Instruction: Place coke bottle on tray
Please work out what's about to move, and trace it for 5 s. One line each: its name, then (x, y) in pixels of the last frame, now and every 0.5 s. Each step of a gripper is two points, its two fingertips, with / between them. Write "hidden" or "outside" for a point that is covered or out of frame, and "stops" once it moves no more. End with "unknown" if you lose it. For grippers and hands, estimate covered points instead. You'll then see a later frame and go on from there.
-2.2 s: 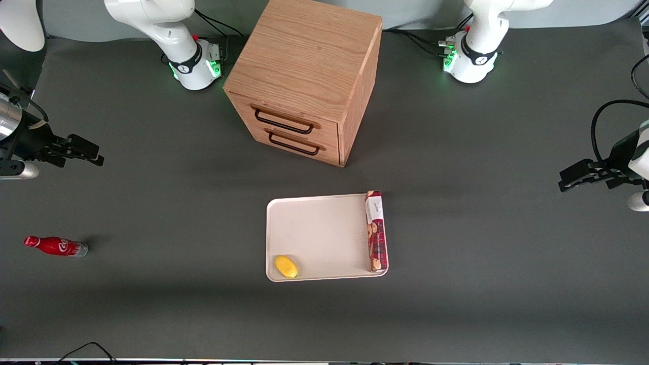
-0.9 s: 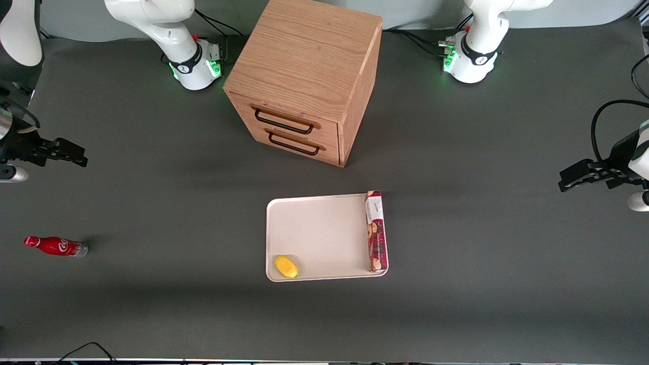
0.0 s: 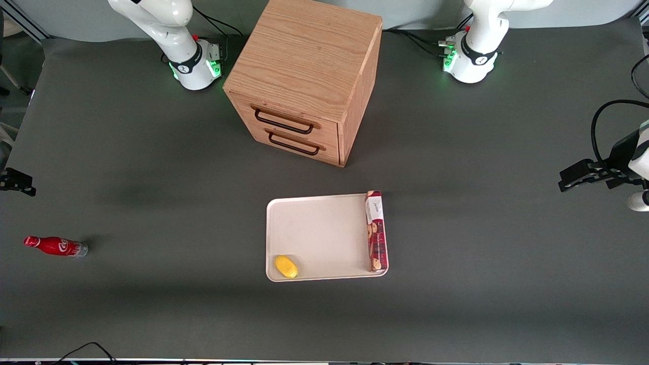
gripper: outside/(34, 194) outside/(29, 218) (12, 243)/(42, 234) (23, 242)/(51, 233) (24, 242)/(51, 233) (24, 246)/(52, 237) (25, 246)/(52, 238) (26, 244)/(52, 236) (32, 243)/(53, 236) (38, 243)/(50, 239) (40, 241)/(50, 238)

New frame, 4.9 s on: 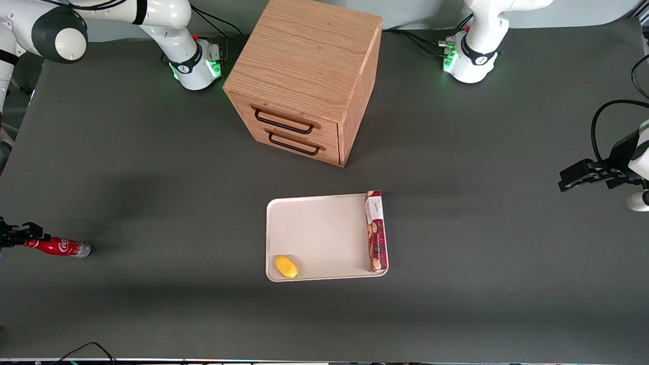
red coke bottle: (60, 246) (55, 243) (34, 238) (17, 205) (44, 201) (147, 204) (230, 206) (271, 215) (278, 222) stops
gripper: (39, 242)/(49, 239) (34, 239)/(44, 236) (8, 233)/(21, 228) outside (14, 192)/(27, 190) (120, 191)/(133, 193) (225, 190)/(237, 195) (263, 206)/(274, 211) (271, 209)/(281, 214) (271, 213)/(282, 219) (263, 213)/(289, 225)

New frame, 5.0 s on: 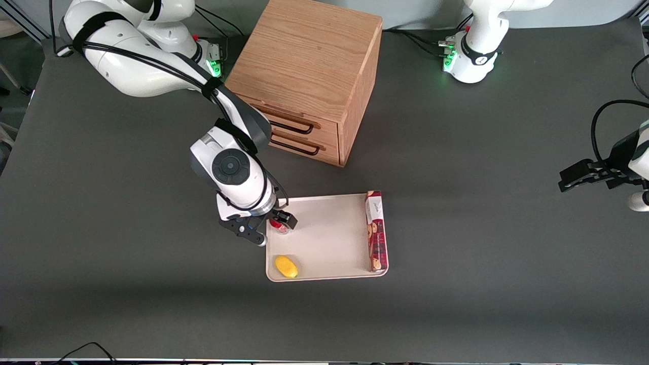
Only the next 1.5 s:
gripper: (263, 212)/(288, 225) (219, 200)/(254, 203) (75, 166)/(115, 169) (50, 152)/(89, 156)

